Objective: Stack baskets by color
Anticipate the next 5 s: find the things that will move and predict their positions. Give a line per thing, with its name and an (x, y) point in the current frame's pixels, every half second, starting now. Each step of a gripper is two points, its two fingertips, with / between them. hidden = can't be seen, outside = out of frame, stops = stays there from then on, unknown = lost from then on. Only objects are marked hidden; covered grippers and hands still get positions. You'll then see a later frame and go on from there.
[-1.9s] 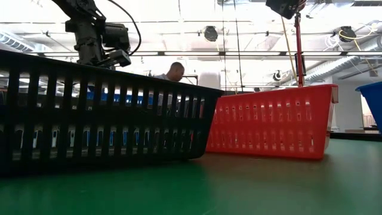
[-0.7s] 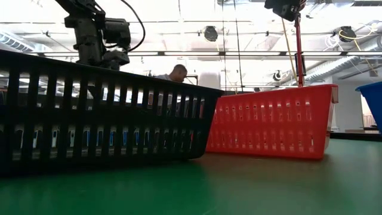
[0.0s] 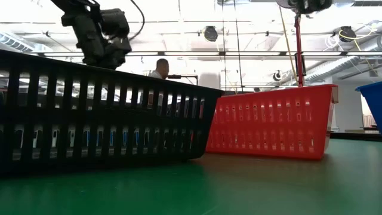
red plastic basket: (270, 122) (270, 122) (270, 122) (270, 122) (270, 122) (267, 122) (267, 91) (278, 116) (281, 119) (283, 118) (275, 77)
black plastic basket: (103, 115) (103, 115) (103, 115) (103, 115) (103, 115) (103, 115) (93, 113) stops
robot's left gripper: (114, 93)/(114, 93) (117, 73)/(117, 73) (117, 65)/(118, 64) (123, 40)/(123, 40) (121, 18)/(122, 17) (127, 27)/(128, 25) (134, 41)/(134, 39) (135, 44)/(136, 43) (132, 48)/(133, 47) (133, 51)/(134, 50) (133, 52)/(134, 51)
robot's right gripper: outside outside outside outside/(345, 23) (312, 54)/(347, 76) (307, 87)/(333, 102) (290, 87)/(293, 89) (293, 85)/(307, 96) (307, 90)/(313, 97) (300, 91)/(309, 101) (308, 102)/(309, 103)

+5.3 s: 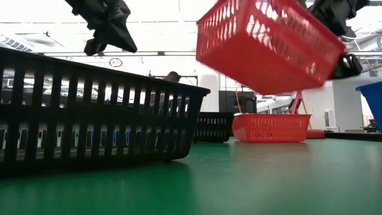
red plastic basket: (269, 45) (263, 22) (260, 9) (260, 30) (260, 45) (259, 54) (261, 76) (266, 93) (266, 100) (266, 103) (266, 103)
robot's left gripper: (136, 51)/(137, 50) (140, 42)/(140, 40) (138, 38)/(138, 36) (138, 39)/(138, 37) stops
robot's right gripper: (293, 61)/(293, 61) (284, 33)/(284, 33) (278, 19)/(278, 20) (284, 41)/(284, 41) (275, 48)/(276, 49) (278, 52)/(279, 52) (276, 74)/(277, 75) (286, 92)/(286, 92) (285, 94)/(286, 94) (286, 99)/(286, 99) (286, 99)/(286, 99)

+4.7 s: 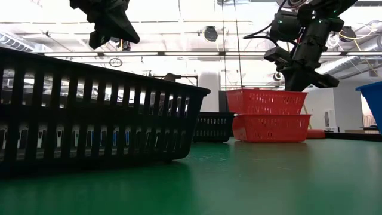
red plastic basket: (266, 103) (266, 103) (267, 103) (269, 107) (274, 124) stops
robot's left gripper: (139, 41)/(139, 40) (139, 41)/(139, 40) (139, 41)/(139, 40) (139, 41)/(139, 40) (139, 41)/(139, 40) (139, 42)/(140, 41) (139, 42)/(140, 41) (123, 54)/(124, 53) (52, 53)/(55, 40) outside outside
robot's right gripper: (286, 99)/(286, 99) (286, 99)/(286, 99) (286, 98)/(287, 98) (287, 99)/(288, 100) (293, 101)/(301, 104) (300, 112)/(301, 113) (304, 117)/(304, 117) (321, 115)/(321, 115) (314, 91)/(314, 91) (309, 86)/(309, 86) (331, 62)/(331, 62)

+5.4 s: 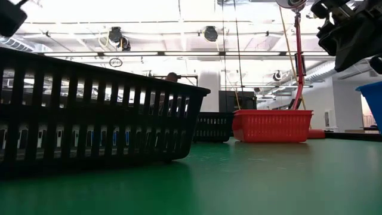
red plastic basket: hidden hidden hidden hidden (115, 26) (161, 16) (179, 16) (185, 21) (189, 24) (191, 24) (195, 23)
robot's left gripper: outside outside outside outside (96, 27)/(96, 26) (144, 10)/(145, 10) (159, 19)/(159, 18) (160, 18)/(161, 17) (164, 15)/(169, 9) (166, 12)/(167, 12) (168, 11)/(168, 11)
robot's right gripper: (340, 59)/(340, 59) (339, 58)/(339, 58) (312, 44)/(312, 44) (260, 13)/(260, 13) outside outside outside/(211, 4) (209, 9)/(209, 9) (213, 19)/(213, 19) (213, 21)/(214, 21) (213, 21)/(215, 23)

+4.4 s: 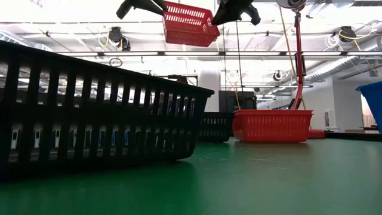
red plastic basket: (190, 24) (194, 23) (204, 25) (232, 38) (249, 52) (263, 89) (267, 96) (267, 102) (270, 110) (273, 118) (275, 121)
robot's left gripper: (166, 13)/(169, 9) (167, 11)/(168, 11) (168, 11)/outside (153, 2)/outside (137, 17)/(143, 6) (134, 18)/(139, 6) stops
robot's right gripper: (214, 21)/(214, 21) (212, 20)/(215, 23) (218, 29)/(218, 29) (250, 47)/(250, 47) (266, 61)/(266, 61) (285, 99)/(285, 99) (289, 104)/(289, 104) (288, 106)/(288, 106) (290, 111)/(293, 112) (287, 107)/(297, 110) (292, 101)/(302, 105)

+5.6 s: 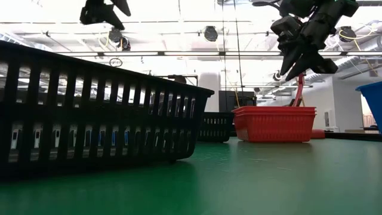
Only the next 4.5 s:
black plastic basket: (96, 113) (96, 113) (96, 113) (96, 113) (113, 112) (147, 86) (192, 47) (202, 52) (199, 76) (196, 91)
robot's left gripper: (124, 29)/(130, 15) (56, 35)/(70, 16) outside outside outside (93, 49)/(95, 49) (153, 31)/(153, 30) (165, 46)/(166, 45) (165, 69)/(165, 68) (166, 87)/(166, 87)
robot's right gripper: (281, 72)/(286, 77) (281, 72)/(286, 76) (278, 70)/(282, 75) (276, 66)/(280, 71) (280, 54)/(283, 60) (284, 44)/(286, 50) (285, 44)/(287, 50) (284, 44)/(286, 50) (282, 47)/(284, 53) (282, 47)/(284, 53)

